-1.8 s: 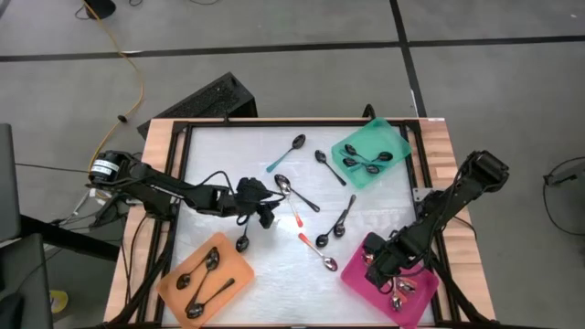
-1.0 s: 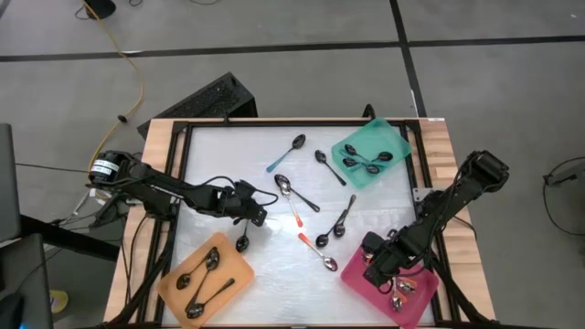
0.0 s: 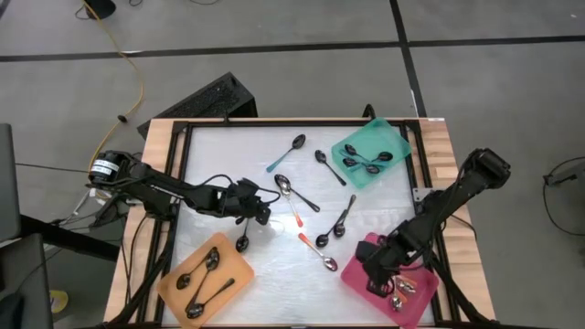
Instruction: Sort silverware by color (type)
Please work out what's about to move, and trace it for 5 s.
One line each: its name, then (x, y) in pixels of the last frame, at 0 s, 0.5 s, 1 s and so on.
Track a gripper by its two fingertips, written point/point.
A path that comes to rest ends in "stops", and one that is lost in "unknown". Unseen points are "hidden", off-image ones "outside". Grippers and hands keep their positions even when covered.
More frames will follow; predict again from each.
large black spoon: (295, 192) (295, 192) (295, 192) (295, 192) (295, 188) (294, 178) (281, 182) (260, 210) (244, 239) (244, 251) (227, 255)
robot's left gripper: (261, 198)/(269, 203) (261, 196)/(269, 201) (260, 196)/(268, 201) (260, 195)/(267, 200) (259, 195)/(267, 200) (259, 195)/(266, 200) (259, 193)/(266, 199) (259, 193)/(266, 199) (253, 193)/(261, 199) (242, 198)/(248, 206) (216, 165)/(220, 172)
robot's right gripper: (370, 281)/(372, 274) (321, 214)/(325, 207) (297, 198)/(301, 192) (293, 198)/(296, 192) (297, 195)/(298, 195) (297, 181)/(297, 181) (283, 172)/(284, 171) (269, 223)/(269, 223) (240, 237)/(240, 237) (251, 253)/(250, 253) (240, 248)/(240, 248)

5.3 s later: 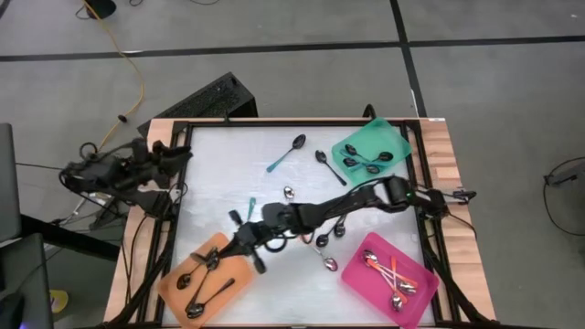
large black spoon: (217, 257) (204, 271) (207, 273) stops
robot's right gripper: (219, 258)/(218, 258) (205, 271)/(204, 271) (211, 274)/(211, 273) (212, 273)/(211, 270) (205, 260)/(204, 256) (228, 203)/(228, 199) (297, 171)/(298, 167) (278, 200)/(278, 197) (299, 206)/(300, 203) (317, 195)/(318, 191) (320, 230)/(319, 218)

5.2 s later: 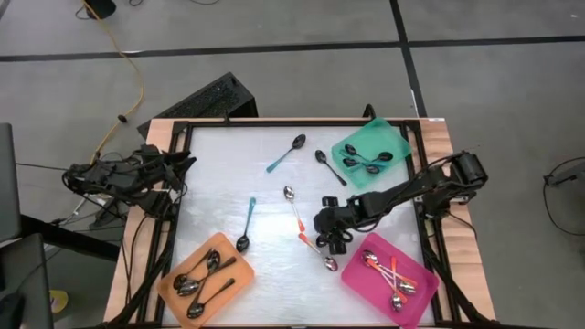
small black spoon: (331, 229) hidden hidden hidden (326, 223) (325, 220) (324, 219) (321, 215) (308, 215) (281, 223) (244, 235)
robot's right gripper: (319, 236)/(318, 223) (326, 242)/(324, 228) (314, 226)/(314, 213) (317, 225)/(315, 212) (323, 231)/(321, 217) (321, 227)/(319, 214) (320, 227)/(318, 218) (318, 220)/(318, 220) (308, 216)/(308, 216) (270, 214)/(270, 214) (242, 223)/(242, 223)

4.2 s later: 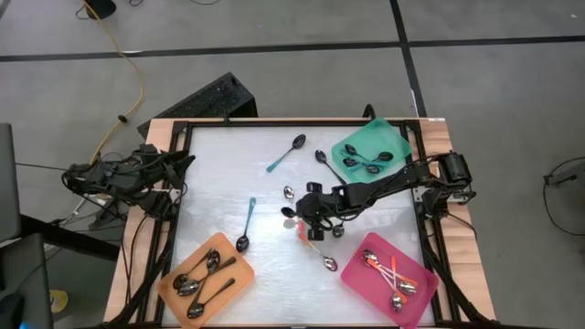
small black spoon: (303, 216) (266, 228) (229, 240) (209, 272) (210, 277) (212, 273) (206, 285) (211, 290) stops
robot's right gripper: (298, 215)/(298, 215) (263, 209)/(263, 209) (225, 238)/(225, 238) (205, 275)/(205, 275) (208, 282)/(208, 282) (210, 274)/(209, 274) (212, 275)/(209, 270) (218, 222)/(216, 216) (267, 166)/(266, 160) (281, 161)/(281, 156) (293, 158)/(292, 154)

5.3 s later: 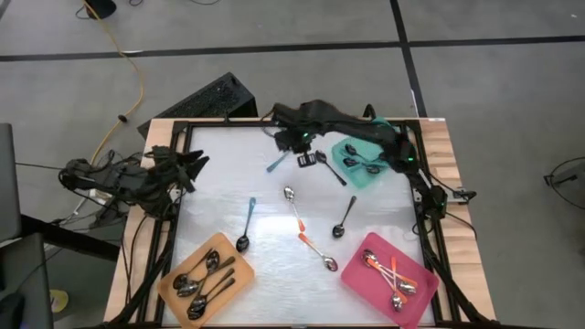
black spoon with teal handle: (287, 153) (287, 153) (287, 153) (287, 153) (287, 153) (289, 151) (290, 150) (291, 153) (286, 170) (282, 188) (276, 198)
robot's left gripper: (203, 153)/(208, 158) (225, 147)/(232, 153) (254, 142)/(262, 150) (270, 149)/(278, 157) (275, 155)/(284, 163) (280, 164)/(281, 164) (281, 164)/(281, 164) (286, 155)/(286, 155) (290, 175)/(290, 175) (282, 200)/(282, 200) (271, 205)/(271, 205)
robot's right gripper: (296, 149)/(295, 143) (328, 119)/(329, 112) (353, 132)/(353, 125) (352, 146)/(352, 139) (349, 154)/(349, 147) (346, 163)/(345, 156) (346, 175)/(346, 168) (348, 191)/(348, 184) (320, 221)/(320, 214) (310, 216)/(310, 207) (283, 213)/(286, 194)

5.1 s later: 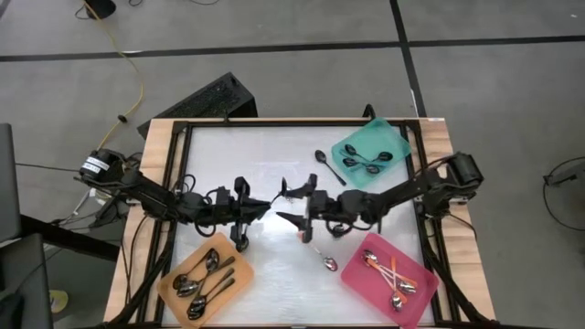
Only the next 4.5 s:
robot's right gripper: (277, 213)/(280, 193) (266, 216)/(267, 196) (273, 214)/(274, 192) (273, 210)/(275, 189) (274, 202)/(274, 200) (274, 201)/(274, 200) (277, 197)/(277, 196) (312, 171)/(313, 171) (356, 151)/(357, 150) (365, 148)/(366, 147)

